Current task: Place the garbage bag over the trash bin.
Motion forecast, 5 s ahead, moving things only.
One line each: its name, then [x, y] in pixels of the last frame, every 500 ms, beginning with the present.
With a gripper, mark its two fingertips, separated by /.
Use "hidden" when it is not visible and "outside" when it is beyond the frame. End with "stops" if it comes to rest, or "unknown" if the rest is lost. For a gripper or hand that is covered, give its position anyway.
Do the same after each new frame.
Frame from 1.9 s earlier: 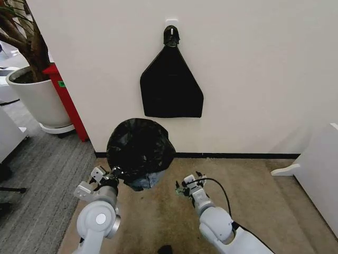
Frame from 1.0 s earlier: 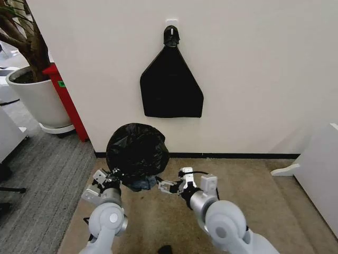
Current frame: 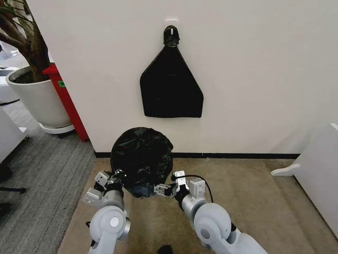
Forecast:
black garbage bag: [142, 161] [138, 159] [139, 153] [139, 150] [138, 152] [136, 157] [145, 166] [163, 180] [162, 180] [161, 179] [160, 178]
round trash bin: [141, 159] [138, 157] [138, 153] [138, 150] [137, 152] [136, 158] [144, 166] [163, 181] [162, 180] stops
robot's left gripper: [118, 166]/[118, 166] [117, 167]/[118, 167] [118, 164]/[118, 164] [117, 164]/[117, 164] [116, 165]/[116, 165] [116, 168]/[116, 168] [120, 166]/[120, 166] [138, 163]/[138, 163] [133, 162]/[133, 162] [131, 158]/[132, 158] [136, 155]/[136, 155]
robot's right gripper: [174, 177]/[155, 180] [172, 179]/[152, 183] [175, 178]/[156, 182] [184, 176]/[167, 178] [190, 178]/[173, 180] [172, 186]/[152, 191] [198, 135]/[179, 143] [188, 119]/[173, 132] [194, 124]/[180, 138] [189, 136]/[176, 151] [197, 137]/[185, 150]

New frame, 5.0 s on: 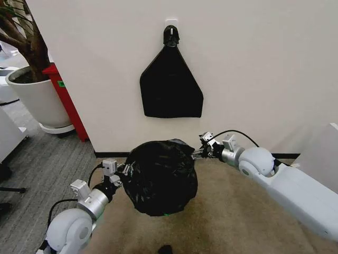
black garbage bag: [160, 178] [164, 176] [163, 175] [163, 174] [163, 173] [161, 173] [161, 173] [164, 175] [166, 175] [163, 173] [157, 171]
robot's left gripper: [136, 155]/[136, 155] [138, 156]/[139, 156] [135, 159]/[136, 159] [135, 160]/[135, 160] [136, 161]/[136, 161] [132, 159]/[132, 159] [132, 161]/[133, 161] [135, 161]/[135, 161] [138, 160]/[138, 160] [132, 164]/[133, 164] [128, 164]/[128, 164]
robot's right gripper: [197, 137]/[185, 150] [202, 136]/[190, 147] [192, 132]/[179, 144] [195, 127]/[181, 138] [203, 128]/[190, 137] [192, 128]/[178, 140] [190, 125]/[175, 136] [195, 124]/[181, 135] [206, 126]/[193, 134] [199, 120]/[185, 129] [201, 125]/[187, 135]

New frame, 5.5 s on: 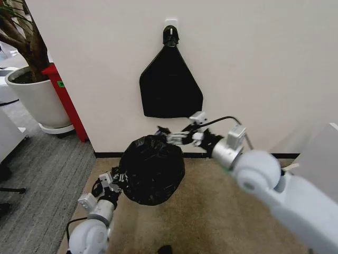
black garbage bag: [152, 169] [141, 161] [153, 161] [162, 163] [168, 164] [166, 164] [159, 163] [152, 162] [156, 169] [156, 173] [156, 177]
round trash bin: [152, 171] [142, 164] [153, 164] [162, 166] [168, 167] [166, 167] [159, 166] [152, 165] [156, 171] [156, 175] [156, 179]
robot's left gripper: [126, 166]/[126, 166] [117, 164]/[117, 164] [131, 162]/[131, 162] [145, 165]/[145, 165] [142, 165]/[142, 165] [135, 160]/[135, 160] [130, 162]/[130, 162] [126, 164]/[126, 163] [132, 173]/[132, 173] [130, 179]/[130, 179] [132, 189]/[133, 189]
robot's right gripper: [181, 112]/[162, 125] [161, 144]/[149, 150] [154, 154]/[152, 154] [162, 156]/[162, 156] [169, 156]/[169, 156] [168, 163]/[168, 163] [157, 150]/[157, 150] [155, 154]/[146, 157] [173, 125]/[154, 135] [194, 119]/[187, 122] [187, 129]/[173, 134]

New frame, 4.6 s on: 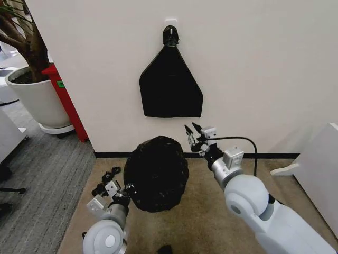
black garbage bag: [156, 174] [156, 178] [156, 182] [159, 185] [162, 188] [163, 189] [162, 185] [163, 179] stops
round trash bin: [156, 176] [156, 180] [156, 183] [159, 186] [162, 189] [163, 190] [162, 187] [163, 181] stops
robot's left gripper: [132, 181]/[132, 181] [131, 188]/[131, 188] [131, 186]/[131, 186] [136, 190]/[136, 190] [137, 190]/[137, 190] [136, 192]/[136, 191] [135, 189]/[135, 189] [135, 180]/[135, 180] [135, 182]/[135, 182] [134, 177]/[134, 177] [133, 177]/[133, 177]
robot's right gripper: [193, 124]/[188, 125] [184, 133]/[167, 139] [172, 144]/[153, 152] [173, 139]/[155, 147] [177, 141]/[160, 148] [180, 124]/[162, 130] [187, 131]/[171, 139] [190, 139]/[176, 147] [187, 129]/[172, 138] [190, 141]/[176, 149] [187, 141]/[173, 149]

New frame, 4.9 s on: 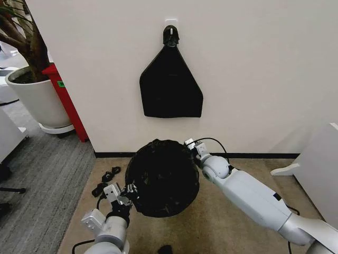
black garbage bag: [162, 178] [162, 180] [158, 180] [161, 186] [163, 192] [166, 195] [168, 193] stops
round trash bin: [162, 179] [162, 181] [158, 181] [161, 187] [163, 192] [166, 195] [168, 193] stops
robot's left gripper: [133, 177]/[133, 177] [133, 180]/[133, 180] [131, 182]/[131, 182] [139, 191]/[139, 190] [142, 206]/[142, 206] [137, 203]/[142, 198] [125, 203]/[140, 191] [115, 184]/[135, 177] [110, 152]/[130, 153] stops
robot's right gripper: [188, 142]/[174, 150] [185, 137]/[170, 145] [189, 128]/[173, 136] [181, 109]/[160, 118] [163, 131]/[142, 144] [161, 133]/[141, 147] [162, 131]/[142, 144] [176, 128]/[155, 136] [219, 141]/[200, 141] [225, 154]/[205, 154] [225, 153]/[205, 154]

